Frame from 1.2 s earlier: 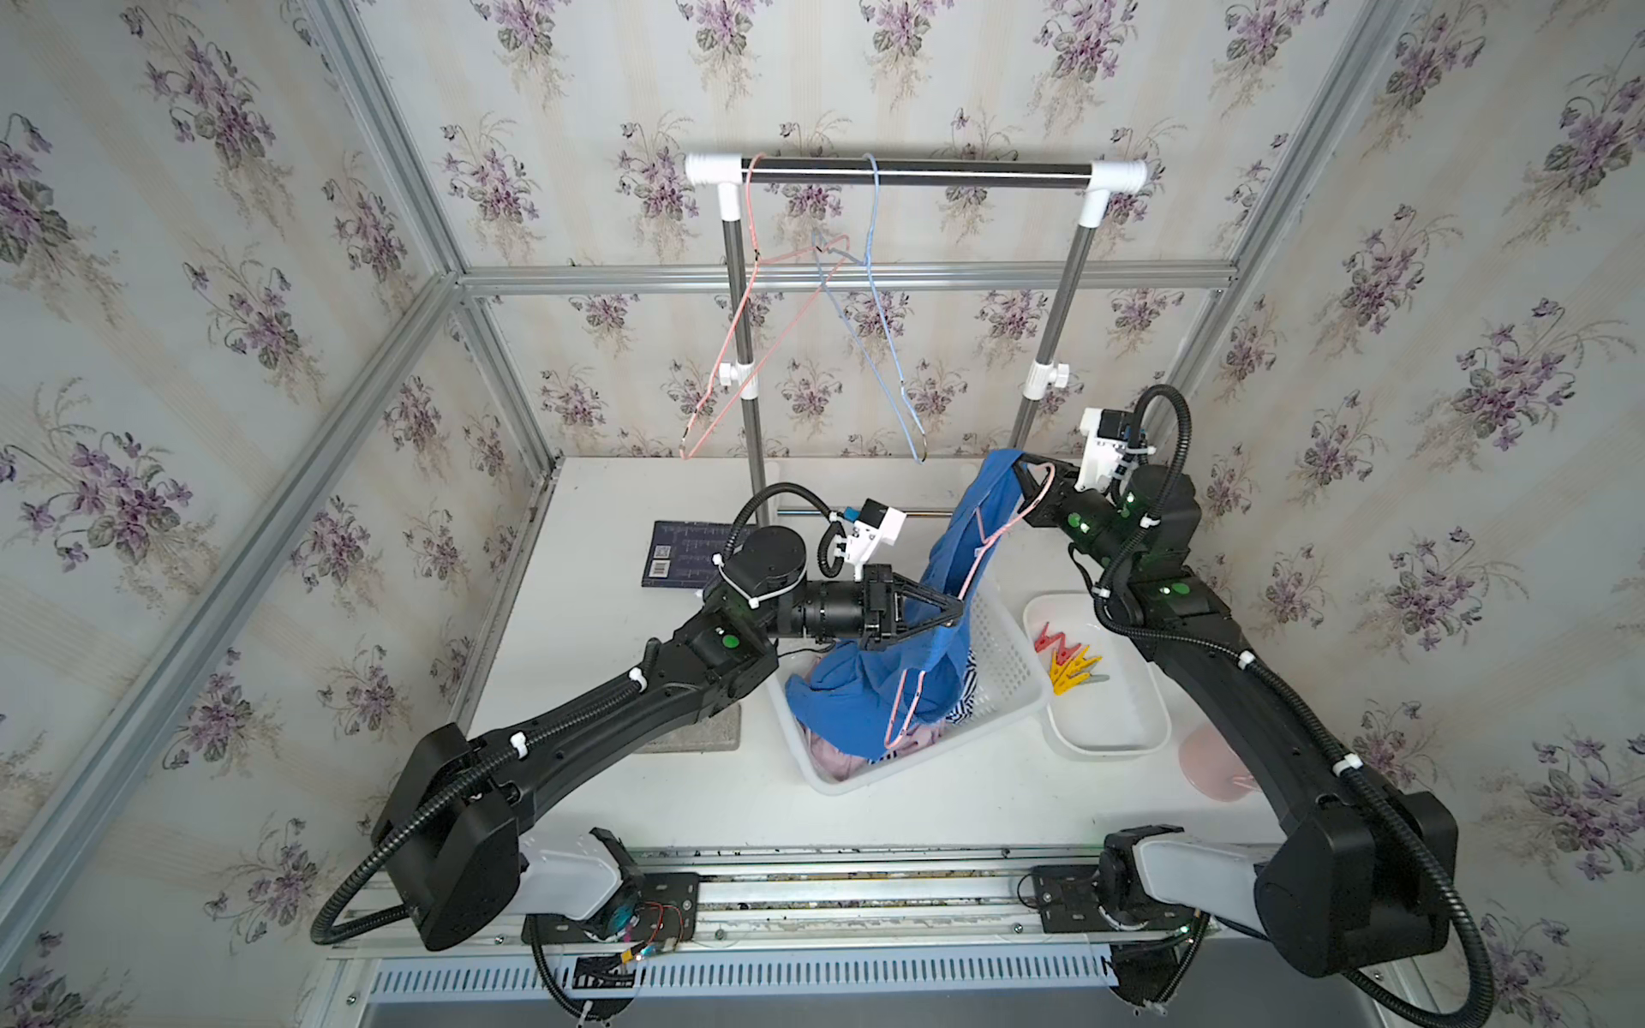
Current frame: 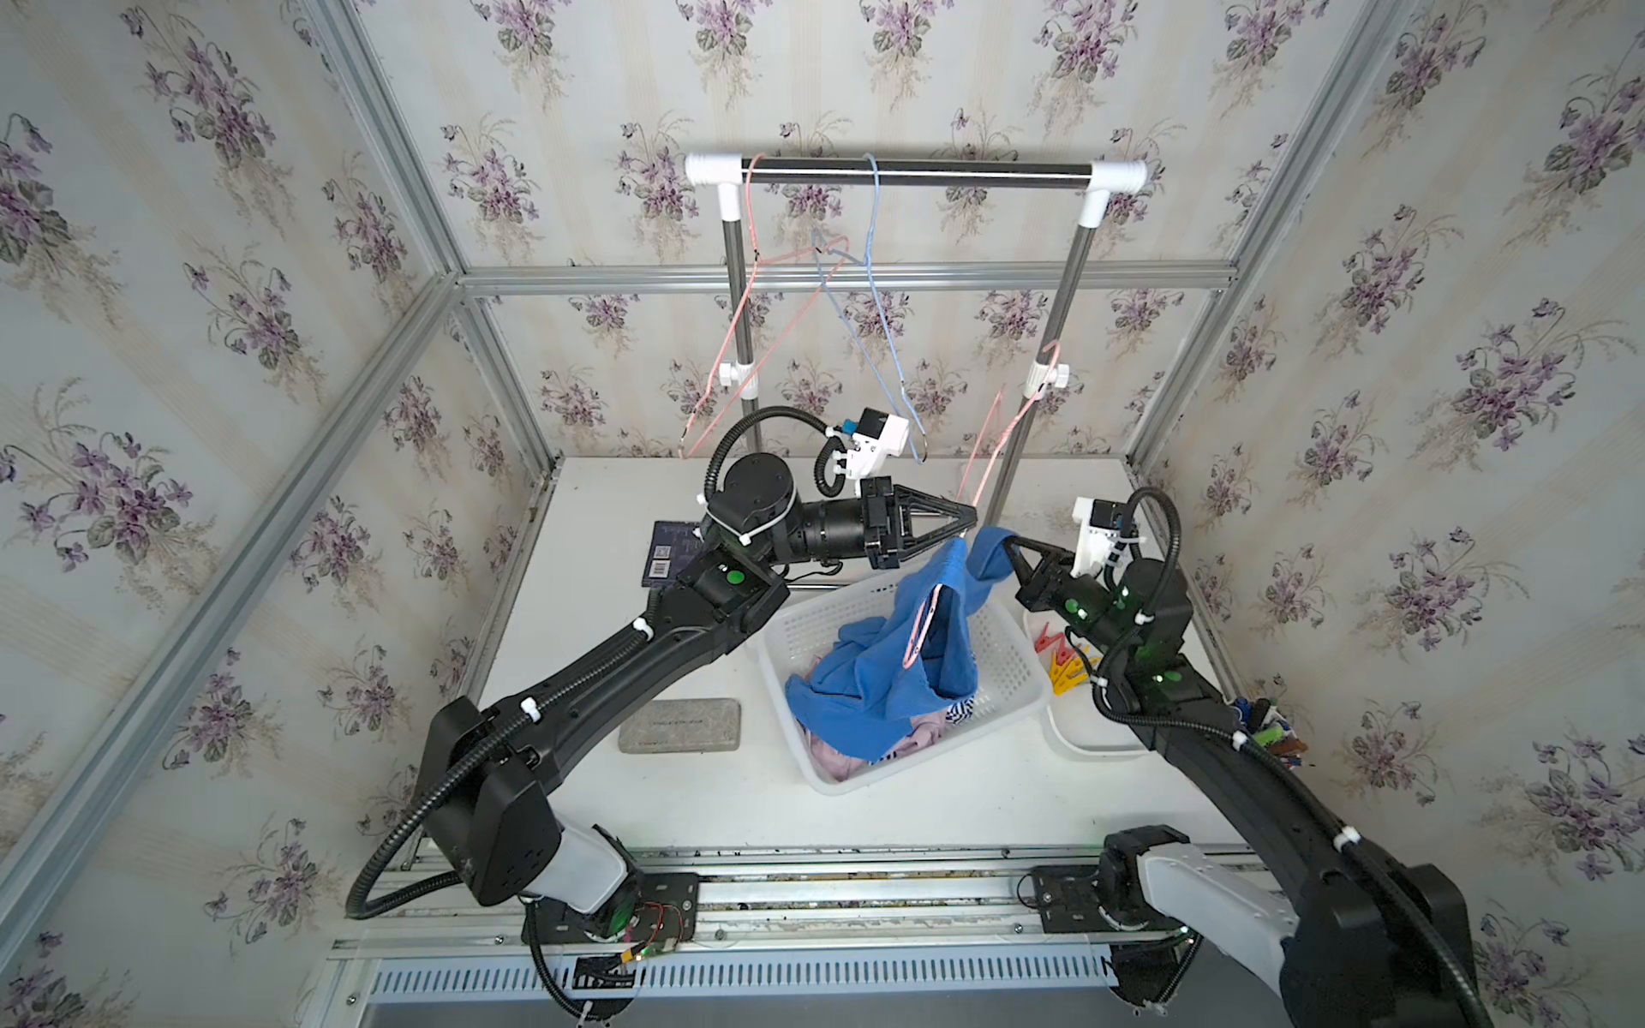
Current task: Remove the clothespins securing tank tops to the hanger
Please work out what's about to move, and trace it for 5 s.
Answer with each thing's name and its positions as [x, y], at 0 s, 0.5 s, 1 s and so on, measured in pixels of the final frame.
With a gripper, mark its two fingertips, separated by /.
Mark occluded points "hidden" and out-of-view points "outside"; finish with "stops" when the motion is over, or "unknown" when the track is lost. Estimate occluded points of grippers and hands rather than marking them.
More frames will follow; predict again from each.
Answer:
pink wire hanger: [974, 506] [976, 493] [979, 481] [979, 469] [981, 455] [986, 439] [989, 427] [988, 415] [987, 403] [978, 402] [972, 402]
robot's left gripper: [973, 518]/[973, 516] [987, 512]/[988, 511] [985, 501]/[987, 501] [994, 492]/[995, 491] [994, 479]/[995, 479] [995, 477]/[996, 476] [1009, 484]/[1010, 483] [997, 466]/[999, 465] [1007, 438]/[1009, 438] [1005, 427]/[1005, 426] [999, 428]/[999, 427]
robot's right gripper: [1006, 539]/[1008, 539] [969, 618]/[972, 618] [987, 616]/[1016, 611] [972, 643]/[984, 609] [964, 613]/[980, 585] [969, 607]/[970, 605] [997, 626]/[998, 624] [1006, 642]/[1007, 640] [980, 643]/[981, 642] [979, 612]/[1012, 612] [1023, 591]/[1057, 577]

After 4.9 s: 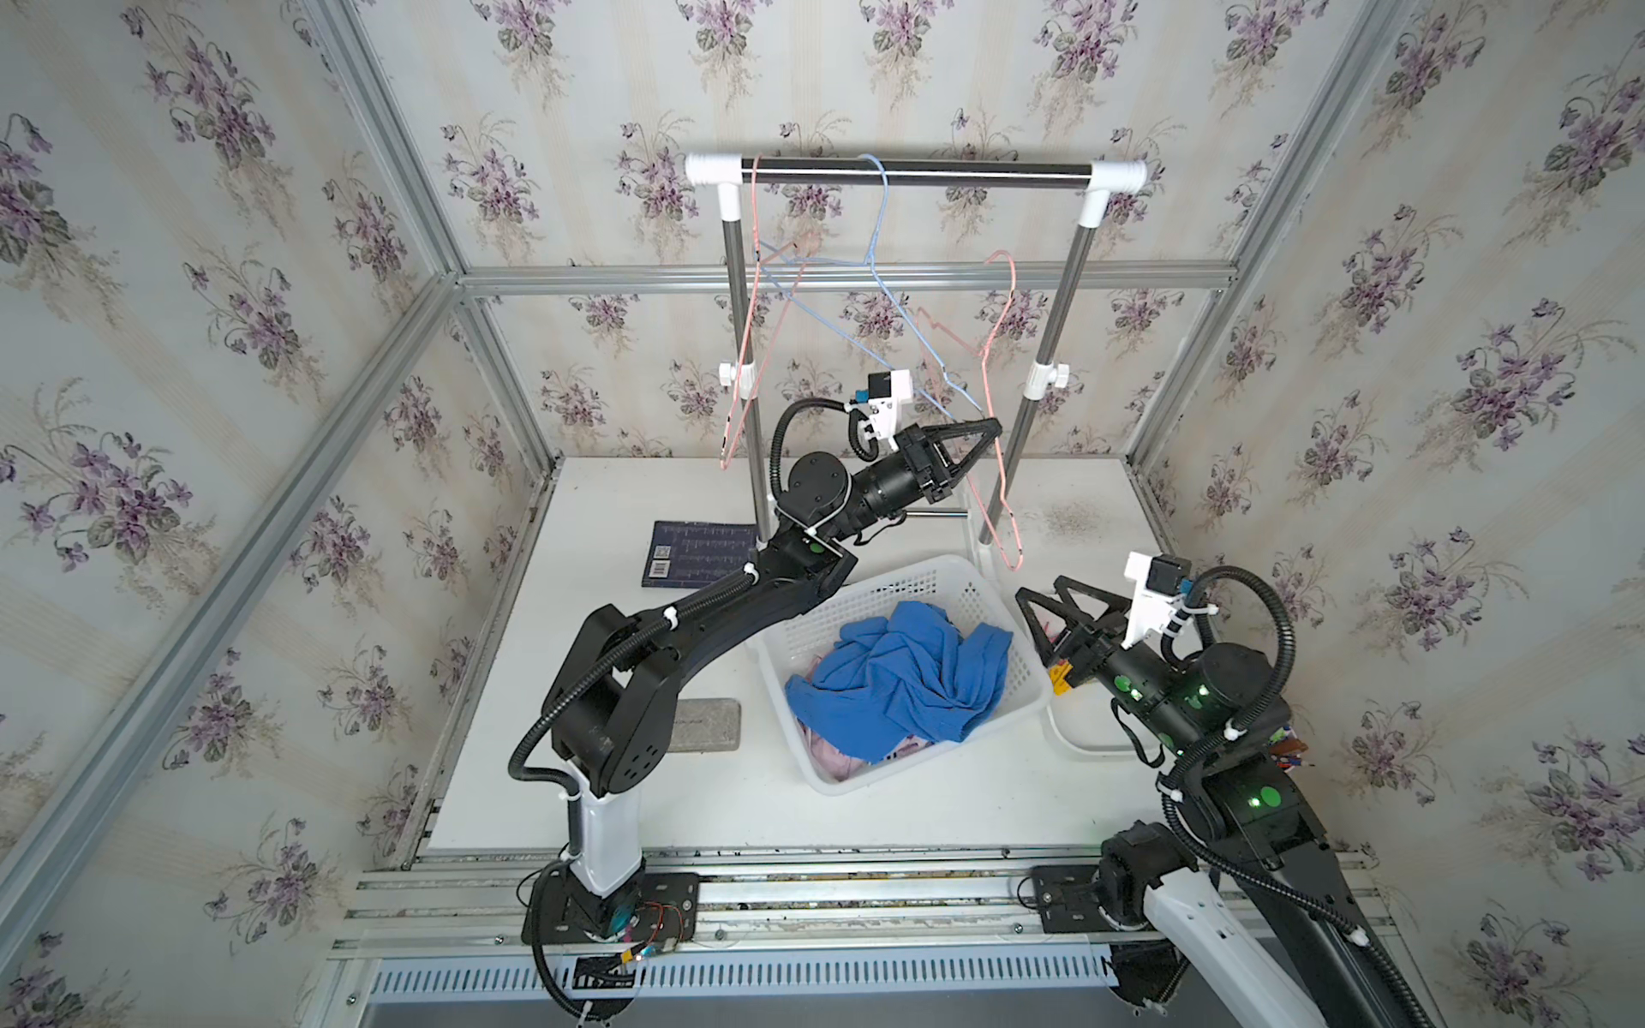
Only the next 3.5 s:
pink wire hanger: [972, 401] [974, 406] [982, 403] [1008, 365] [1033, 326] [1033, 305] [1016, 315] [1032, 322]
robot's left gripper: [999, 427]/[999, 426] [1005, 438]/[1005, 438] [1018, 443]/[1019, 443] [1023, 454]/[1037, 444] [984, 512]/[1015, 534] [902, 553]/[952, 586] [781, 580]/[845, 607] [656, 618]/[730, 614]
robot's right gripper: [1020, 591]/[1054, 581] [1017, 569]/[1044, 547] [1014, 549]/[1018, 547] [1070, 528]/[1073, 528] [1085, 481]/[1088, 480] [1076, 421]/[1079, 420] [1046, 451]/[1053, 450] [1022, 539]/[1090, 532]

